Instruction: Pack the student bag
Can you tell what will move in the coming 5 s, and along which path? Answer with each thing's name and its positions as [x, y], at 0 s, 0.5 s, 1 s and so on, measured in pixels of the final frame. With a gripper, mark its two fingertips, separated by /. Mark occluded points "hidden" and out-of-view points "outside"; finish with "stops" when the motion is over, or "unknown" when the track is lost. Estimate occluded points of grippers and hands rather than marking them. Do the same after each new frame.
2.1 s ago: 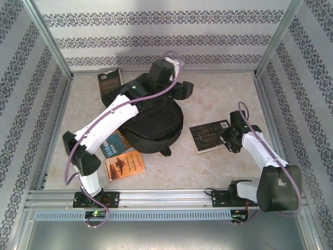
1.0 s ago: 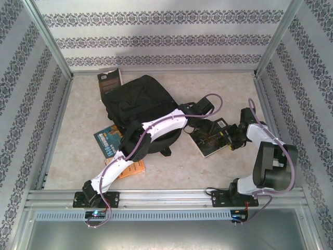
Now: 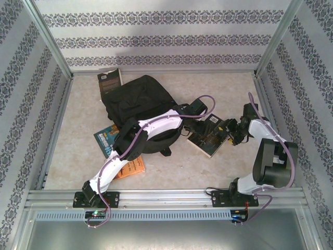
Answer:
black paperback book: [210, 135] [210, 135] [209, 134] [208, 134] [211, 131] [211, 117] [206, 104] [198, 98] [192, 93] [186, 90] [180, 88]
robot's left gripper: [196, 130]/[205, 132] [195, 130]/[204, 132] [194, 129]/[202, 131] [194, 130]/[201, 131] [187, 117]/[198, 118] [173, 101]/[186, 100] [168, 105]/[180, 100] [175, 100]/[184, 92] [178, 94]/[179, 81] [175, 87]/[174, 83] [168, 83]/[168, 81]
robot's right gripper: [221, 129]/[228, 139] [218, 136]/[223, 143] [219, 135]/[222, 139] [220, 135]/[220, 136] [221, 125]/[222, 125] [222, 106]/[223, 106] [210, 92]/[211, 92] [205, 79]/[205, 79] [199, 78]/[199, 78] [200, 86]/[200, 86] [198, 86]/[209, 99]

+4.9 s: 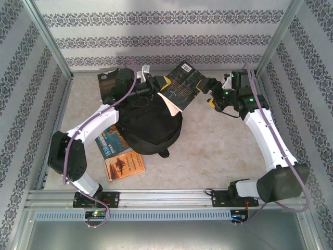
black paperback book: [182, 87] [173, 93] [166, 102] [164, 121] [164, 128] [168, 132] [187, 123] [207, 115] [208, 124] [204, 128] [202, 129]
robot's left gripper: [169, 84]/[170, 82] [159, 87]/[161, 87] [155, 99]/[156, 100] [154, 117]/[155, 120] [151, 127]/[151, 131] [152, 128]/[153, 131] [146, 111]/[152, 127] [149, 99]/[163, 106] [157, 122]/[171, 130] [155, 128]/[170, 137] [155, 129]/[156, 130]
robot's right gripper: [198, 87]/[207, 100] [189, 86]/[201, 90] [179, 94]/[188, 87] [181, 113]/[188, 99] [182, 123]/[188, 102] [176, 129]/[176, 124] [184, 121]/[185, 118] [212, 116]/[214, 115] [214, 123]/[217, 124] [210, 126]/[212, 127] [209, 127]/[211, 128]

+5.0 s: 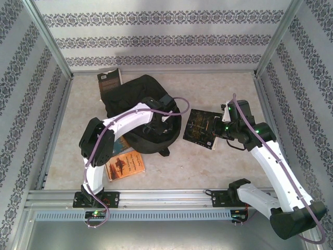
black paperback book: [202, 129] [200, 126] [191, 118] [187, 124] [182, 124] [182, 123] [183, 117] [185, 121] [194, 120] [193, 114] [189, 116]
black backpack: [144, 114] [145, 114] [147, 117] [150, 118] [152, 117] [155, 119] [154, 118] [155, 117] [164, 114] [181, 115] [183, 116]
robot's left gripper: [155, 129]/[156, 130] [154, 114]/[154, 114] [158, 110]/[159, 110] [166, 105]/[168, 105] [168, 106]/[179, 104] [166, 113]/[179, 116] [155, 115]/[165, 120] [161, 103]/[161, 104] [175, 96]/[176, 96] [191, 96]/[191, 96] [191, 93]/[191, 93]
robot's right gripper: [209, 127]/[211, 128] [207, 122]/[210, 123] [194, 115]/[196, 117] [200, 120]/[201, 122] [187, 121]/[188, 123] [187, 119]/[189, 121] [188, 114]/[190, 116] [192, 118]/[194, 120] [200, 120]/[201, 122] [201, 111]/[202, 114] [185, 99]/[193, 109]

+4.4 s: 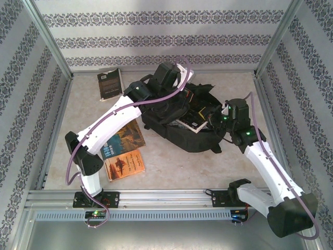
black paperback book: [194, 114] [190, 115] [186, 117] [184, 118] hidden hidden hidden hidden hidden hidden hidden
orange paperback book: [125, 166] [125, 166] [125, 166] [125, 166] [125, 166] [126, 165] [129, 163] [135, 162] [139, 160] [139, 151] [141, 116]
robot's left gripper: [190, 95]/[190, 95] [192, 95]/[193, 95] [191, 95]/[192, 95] [188, 97]/[199, 101] [120, 124]/[135, 119] [101, 173]/[115, 160] [109, 171]/[121, 160] [116, 167]/[125, 161] [122, 165]/[129, 159] [112, 149]/[126, 138] [116, 139]/[126, 124]
robot's right gripper: [200, 112]/[201, 115] [184, 101]/[190, 110] [208, 99]/[219, 109] [222, 111]/[235, 120] [156, 129]/[169, 125] [138, 144]/[150, 141] [140, 154]/[152, 151] [144, 153]/[155, 151] [148, 153]/[154, 152] [150, 146]/[151, 146] [156, 112]/[158, 113]

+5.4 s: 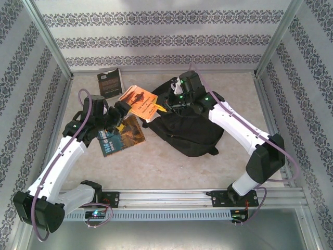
orange paperback book: [140, 103] [141, 98] [144, 101] [143, 98] [140, 89] [138, 85] [140, 85] [174, 88] [219, 105] [255, 132] [261, 138]
robot's left gripper: [125, 123]/[131, 110] [127, 110]/[132, 99] [127, 104]/[132, 91] [131, 96]/[132, 93] [125, 85]/[125, 82] [125, 82]/[125, 79] [126, 85]/[126, 82] [135, 87]/[138, 79] [179, 104]/[193, 108] [205, 127]/[218, 136] [208, 131]/[218, 138]
robot's right gripper: [155, 105]/[156, 106] [157, 101]/[158, 102] [159, 103]/[160, 105] [159, 103]/[160, 105] [161, 92]/[166, 107] [147, 86]/[150, 101] [149, 86]/[150, 91] [165, 86]/[165, 89] [227, 108]/[229, 111] [261, 132]/[264, 135] [262, 136]/[266, 140]

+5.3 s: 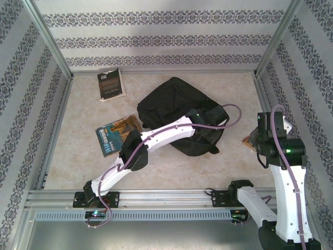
black backpack: [183, 116] [181, 115] [180, 116] [180, 117] [179, 117] [179, 115] [175, 112] [172, 109] [177, 111] [186, 118] [185, 120]
orange paperback book: [259, 140] [244, 129] [227, 121] [209, 115] [199, 115] [192, 116] [180, 114] [169, 112] [176, 114] [186, 124] hidden
robot's left gripper: [210, 132]/[213, 135] [200, 117]/[200, 117] [193, 105]/[193, 105] [187, 107]/[198, 110] [185, 104]/[185, 104] [184, 95]/[185, 95] [184, 94]/[185, 94] [178, 91]/[179, 91] [185, 94]/[185, 94] [203, 112]/[207, 113] [140, 102]/[153, 100]
robot's right gripper: [259, 138]/[262, 141] [249, 135]/[252, 138] [223, 123]/[226, 126] [208, 116]/[210, 119] [210, 118]/[212, 121] [207, 121]/[209, 123] [179, 111]/[181, 114] [172, 107]/[184, 117] [206, 109]/[221, 118] [245, 108]/[261, 122] [199, 104]/[217, 107]

